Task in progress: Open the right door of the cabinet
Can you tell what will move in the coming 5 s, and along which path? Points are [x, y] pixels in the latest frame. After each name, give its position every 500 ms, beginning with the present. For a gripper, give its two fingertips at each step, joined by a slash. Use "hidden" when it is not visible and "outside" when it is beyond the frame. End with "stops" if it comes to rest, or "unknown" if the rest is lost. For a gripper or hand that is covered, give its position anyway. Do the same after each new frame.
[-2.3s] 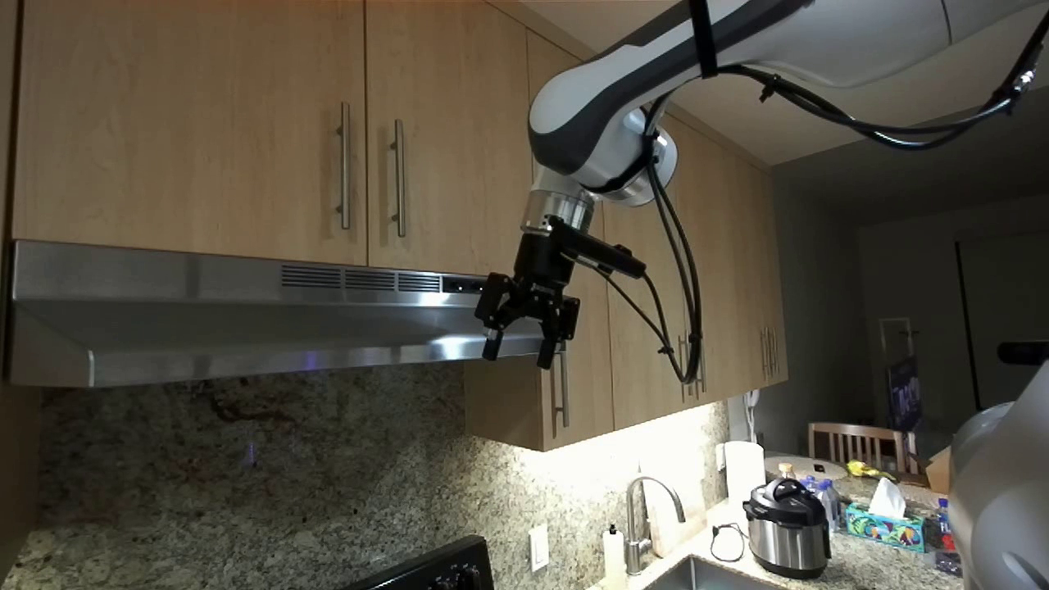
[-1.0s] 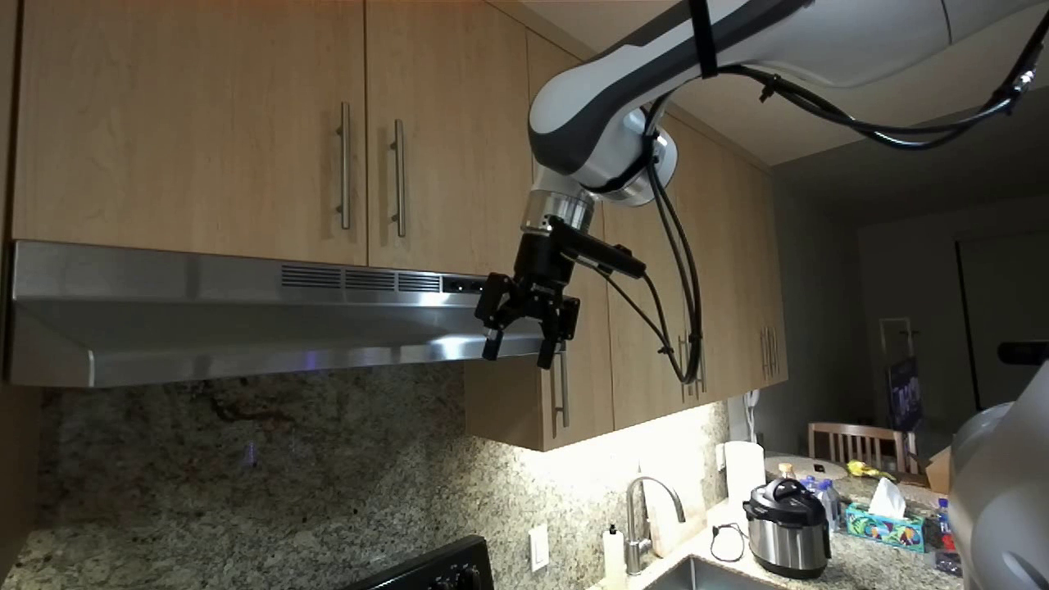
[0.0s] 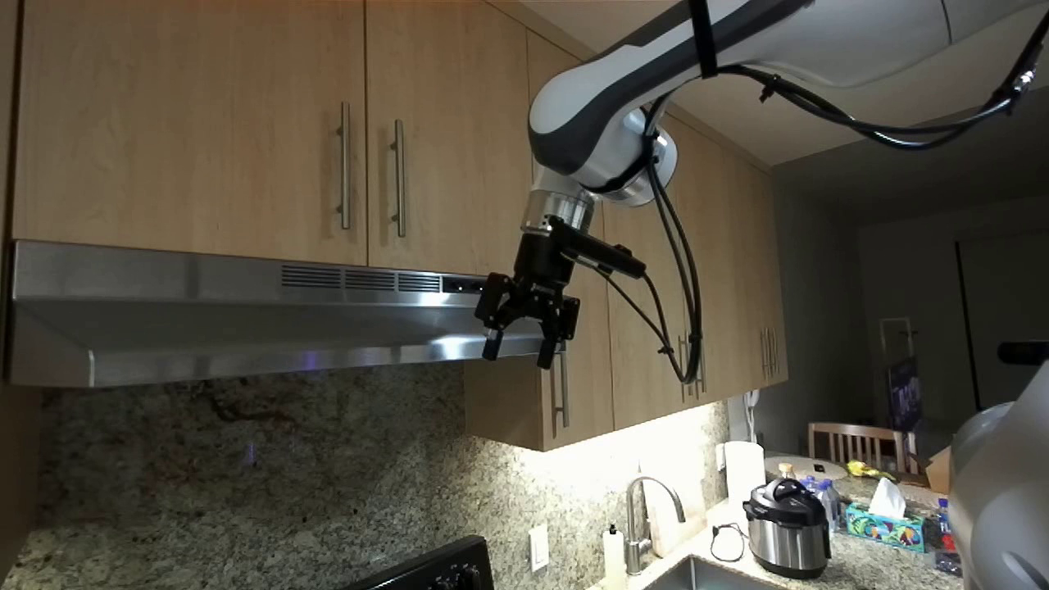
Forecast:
gripper: [542, 367]/[491, 360] [542, 367]/[491, 360] [542, 367]/[491, 360] [542, 367]/[491, 360] [538, 359]/[488, 351] [546, 330]/[495, 322] [575, 297]/[526, 294] [569, 252]/[522, 250] [567, 248]/[520, 244] [567, 247]/[520, 243] [575, 215]/[529, 213]

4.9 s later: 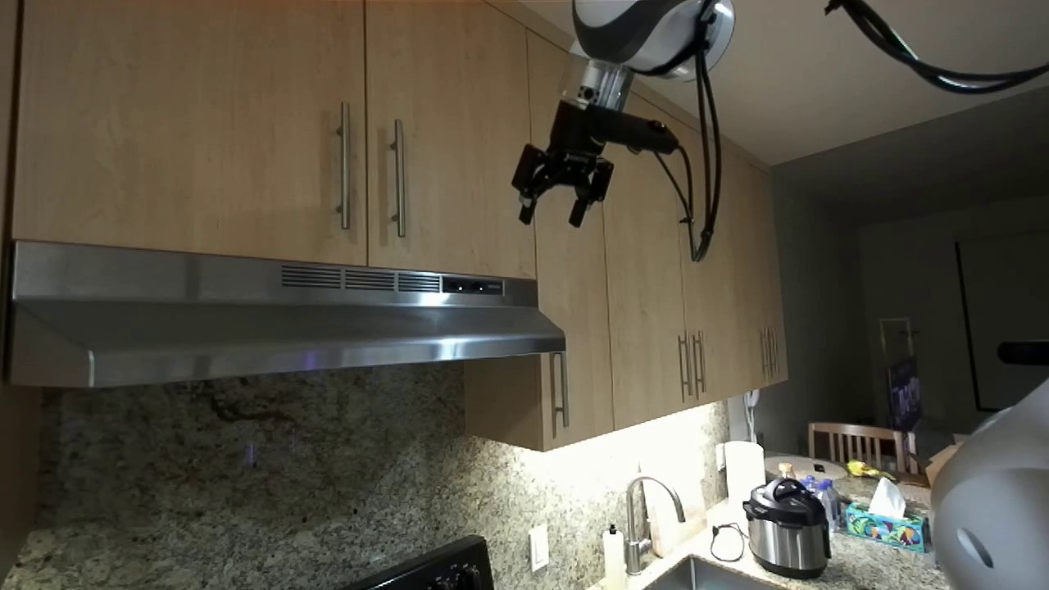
gripper: [573, 224]/[527, 222] [566, 188]/[522, 185] [550, 167]/[510, 166] [543, 154]/[504, 162] [529, 155]/[491, 163] [529, 155]/[491, 162] [529, 155]/[491, 162] [517, 146]/[475, 152] [486, 149]/[439, 152] [483, 151]/[435, 154] [464, 155]/[416, 166]

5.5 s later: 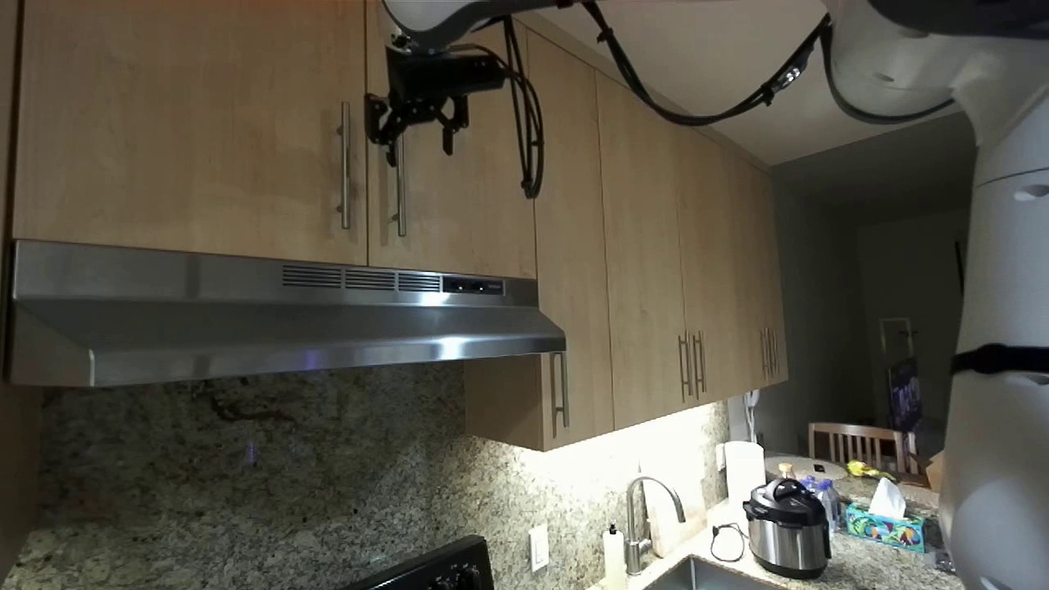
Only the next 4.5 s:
gripper: [446, 152]/[395, 162] [444, 147]/[391, 156] [442, 162]/[391, 171] [446, 168]/[398, 176] [449, 168]/[402, 178] [449, 169]/[404, 183] [450, 170]/[405, 183] [451, 171]/[405, 183] [448, 183]/[402, 193] [458, 182]/[411, 193]

